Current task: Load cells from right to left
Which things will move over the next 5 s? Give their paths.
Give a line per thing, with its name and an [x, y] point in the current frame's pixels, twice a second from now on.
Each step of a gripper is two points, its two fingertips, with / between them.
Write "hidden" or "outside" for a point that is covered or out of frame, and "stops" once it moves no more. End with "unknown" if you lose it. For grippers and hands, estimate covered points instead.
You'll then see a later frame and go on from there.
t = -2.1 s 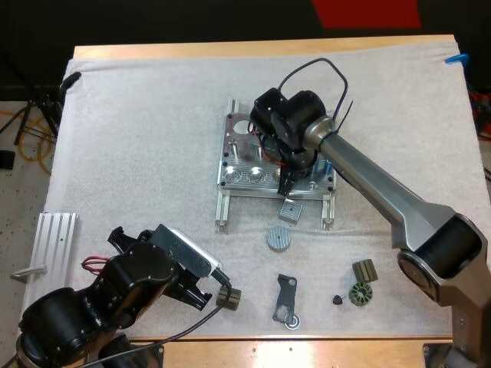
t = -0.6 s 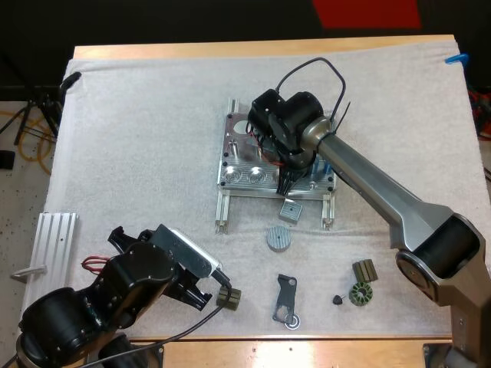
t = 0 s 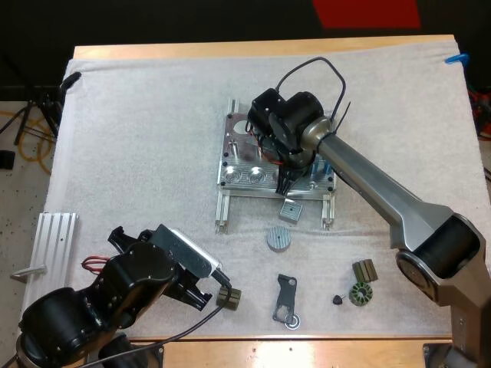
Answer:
robot's right gripper: [301, 165]/[302, 155] [290, 154]/[292, 143] [287, 154]/[290, 144] [278, 157]/[282, 147] [273, 150]/[278, 140] [283, 164]/[289, 155] [286, 154]/[292, 145] [288, 155]/[295, 147] [290, 160]/[297, 151] [291, 160]/[298, 152] [294, 161]/[301, 152]

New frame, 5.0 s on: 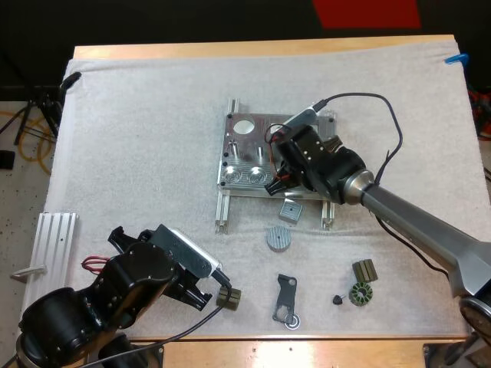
robot's left gripper: [176, 233]/[208, 251] [176, 233]/[208, 251] [176, 233]/[208, 251] [176, 233]/[208, 251] [176, 233]/[208, 251] [182, 225]/[209, 250] [216, 217]/[235, 250] [241, 192]/[255, 226] [271, 177]/[280, 209] [271, 150]/[276, 179] [273, 151]/[277, 179]
robot's right gripper: [294, 161]/[301, 152] [295, 161]/[302, 152] [300, 160]/[308, 148] [301, 160]/[312, 145] [288, 165]/[298, 149] [301, 180]/[312, 164] [332, 208]/[345, 191] [355, 223]/[378, 196] [362, 242]/[384, 215] stops

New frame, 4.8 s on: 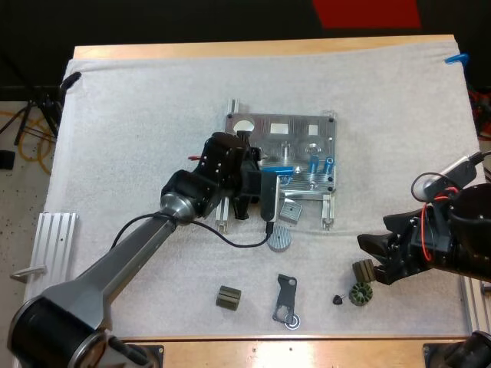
blue cylindrical battery cell: [278, 171] [278, 171] [278, 171] [277, 170] [274, 171] [268, 174] [260, 190] [253, 207] [251, 218] [253, 218] [256, 218]
robot's left gripper: [272, 148]/[276, 177] [274, 149]/[277, 177] [276, 149]/[279, 174] [276, 155]/[278, 169] [277, 158]/[278, 169] [266, 161]/[268, 172] [255, 177]/[258, 190] [244, 195]/[248, 208] [244, 214]/[247, 228] [245, 214]/[248, 228] [247, 210]/[249, 224]
robot's right gripper: [362, 242]/[383, 215] [362, 242]/[383, 215] [361, 243]/[382, 216] [361, 243]/[382, 216] [361, 243]/[382, 216] [359, 241]/[381, 213] [338, 232]/[357, 205] [302, 227]/[317, 206] [279, 222]/[293, 205] [273, 216]/[286, 201] [272, 216]/[285, 201]

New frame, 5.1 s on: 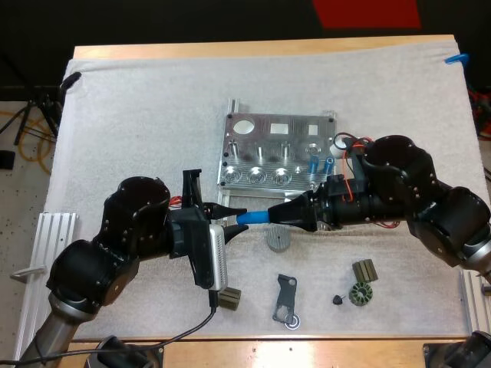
blue cylindrical battery cell: [256, 218] [257, 217] [257, 216] [258, 216] [257, 217] [269, 225] [287, 208] [291, 199] hidden hidden hidden
robot's left gripper: [247, 208]/[250, 223] [249, 207]/[252, 221] [250, 206]/[253, 220] [250, 206]/[253, 220] [247, 194]/[256, 230] [227, 218]/[238, 258] [205, 241]/[220, 281] [191, 258]/[208, 299] [186, 265]/[203, 307] stops
robot's right gripper: [272, 215]/[285, 201] [265, 218]/[278, 202] [256, 223]/[270, 207] [261, 216]/[267, 209] [261, 216]/[267, 209] [271, 224]/[277, 216] [290, 213]/[297, 203] [289, 194]/[296, 184] [300, 180]/[307, 171] [298, 162]/[303, 153] [301, 163]/[306, 153]

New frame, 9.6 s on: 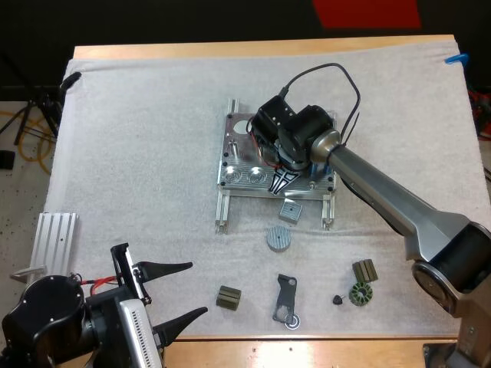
robot's left gripper: [188, 268]/[204, 310] [188, 268]/[204, 310] [188, 268]/[204, 310] [188, 268]/[204, 310] [187, 269]/[203, 312] [187, 269]/[203, 312] [187, 269]/[203, 312] [187, 269]/[203, 311] [134, 226]/[169, 250] [114, 215]/[153, 234] [102, 218]/[143, 236]
robot's right gripper: [298, 161]/[301, 151] [297, 162]/[301, 152] [303, 163]/[311, 143] [298, 152]/[307, 131] [302, 141]/[312, 120] [302, 143]/[312, 123] [301, 153]/[311, 132] [306, 150]/[318, 130] [330, 138]/[349, 120] [439, 135]/[470, 120] outside

